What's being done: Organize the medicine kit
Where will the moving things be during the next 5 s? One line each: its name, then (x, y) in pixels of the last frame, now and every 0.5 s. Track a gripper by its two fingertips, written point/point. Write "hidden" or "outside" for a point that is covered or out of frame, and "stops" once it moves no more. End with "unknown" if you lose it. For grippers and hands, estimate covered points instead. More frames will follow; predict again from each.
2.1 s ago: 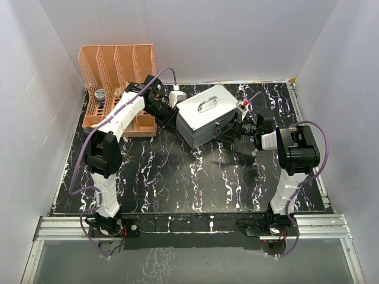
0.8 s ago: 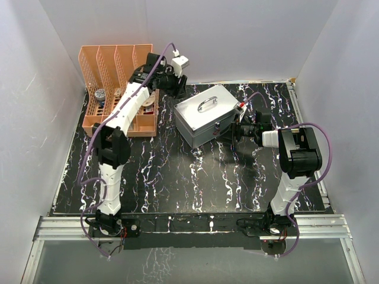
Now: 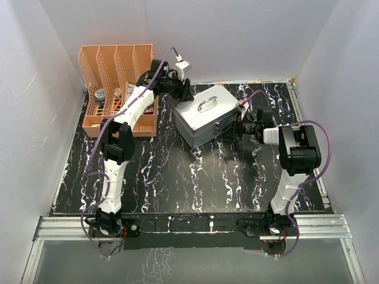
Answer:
robot's right gripper: (218, 136)/(222, 130) (217, 133)/(221, 127) (217, 132)/(221, 127) (218, 125)/(222, 124) stops

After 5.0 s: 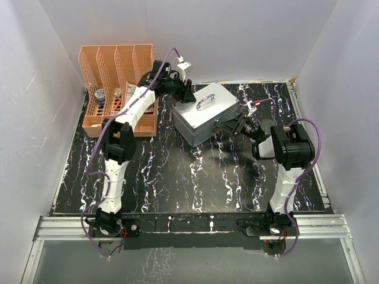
robot's left gripper: (191, 97)/(196, 101) (191, 97)/(196, 101) (191, 97)/(196, 101) (191, 97)/(196, 101) (191, 97)/(196, 101) (191, 97)/(196, 101) (191, 97)/(196, 101) (191, 97)/(196, 101) (190, 98)/(196, 103) (177, 91)/(185, 96) (167, 95)/(176, 100)
robot's right gripper: (217, 123)/(218, 124) (217, 122)/(218, 123) (217, 121)/(218, 121) (217, 120)/(218, 121) (217, 118)/(218, 119) (216, 116)/(217, 117) (216, 120)/(217, 121) (216, 123)/(217, 124) (227, 112)/(233, 107) (228, 96)/(238, 96) (227, 90)/(237, 90)

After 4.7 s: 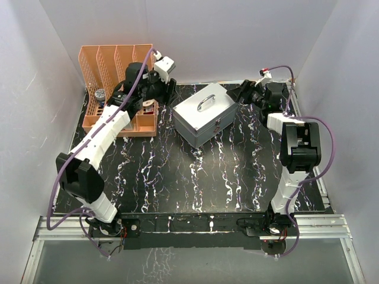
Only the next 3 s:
silver metal medicine case: (205, 115) (205, 115) (204, 117) (192, 129) (189, 132) (184, 136) (180, 139)
robot's left gripper: (170, 89)/(179, 95) (166, 98)/(174, 102) (169, 94)/(177, 97) (171, 95)/(179, 98) (172, 99)/(180, 102) (172, 102)/(180, 105) (172, 106)/(179, 109)
robot's right gripper: (228, 91)/(238, 92) (226, 95)/(236, 95) (222, 104)/(232, 104) (211, 122)/(223, 120) (209, 131)/(222, 129) (201, 140)/(215, 137) (197, 148)/(211, 144)

